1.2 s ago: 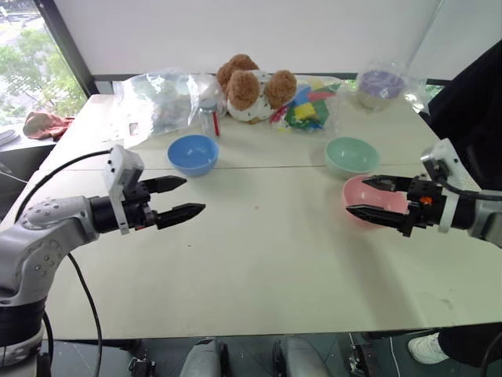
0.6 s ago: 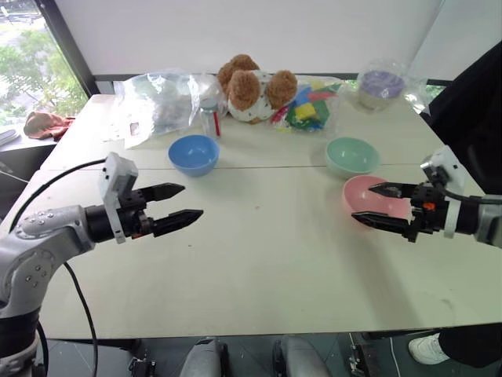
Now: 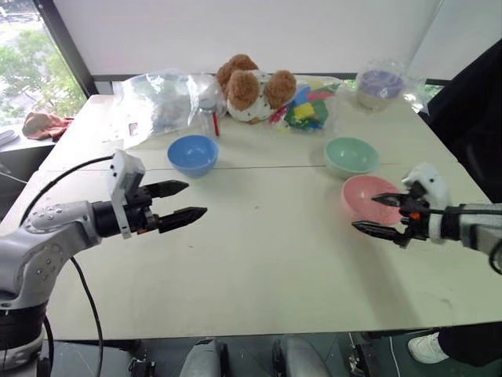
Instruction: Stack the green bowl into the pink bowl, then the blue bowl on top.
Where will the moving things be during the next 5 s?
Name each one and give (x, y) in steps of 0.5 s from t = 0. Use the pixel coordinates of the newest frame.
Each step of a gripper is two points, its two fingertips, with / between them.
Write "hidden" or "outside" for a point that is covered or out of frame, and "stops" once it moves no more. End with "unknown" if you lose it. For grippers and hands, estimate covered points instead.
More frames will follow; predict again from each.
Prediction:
pink bowl: (374, 201) (346, 203) (311, 205) (293, 214) stops
green bowl: (351, 157) (351, 157) (351, 157) (351, 157) (351, 157) (351, 157) (350, 149) (330, 161) (301, 204) (299, 212) (299, 212)
left gripper: (189, 185)/(208, 209) (190, 185)/(209, 209) (187, 183)/(207, 207) (192, 184)/(211, 210) (203, 193)/(217, 222) (210, 197)/(220, 231) (213, 195)/(223, 229) (213, 194)/(223, 228) (212, 192)/(223, 226) (210, 187)/(223, 220) (188, 160)/(203, 192)
right gripper: (371, 199)/(351, 224) (343, 210)/(329, 229) (311, 220)/(304, 233) (289, 227)/(292, 250) (307, 189)/(309, 224) (341, 151)/(329, 175) (336, 159)/(330, 171) (328, 177)/(323, 188) (307, 215)/(310, 239) (292, 203)/(310, 243) (298, 163)/(304, 197)

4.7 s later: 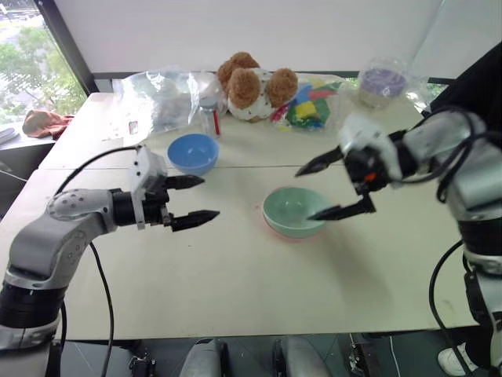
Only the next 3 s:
blue bowl: (192, 155) (192, 155) (191, 152) (226, 130) (272, 144) (293, 184) (306, 207)
left gripper: (206, 181)/(220, 212) (176, 146)/(192, 178) (196, 159)/(202, 181) (228, 148)/(234, 158) (266, 161)/(269, 172) (290, 188)/(280, 205) (305, 203)/(280, 232)
right gripper: (294, 176)/(306, 218) (301, 155)/(302, 183) (301, 159)/(300, 192) (318, 163)/(313, 196) (346, 183)/(337, 218) (365, 197)/(352, 237) (376, 207)/(361, 250)

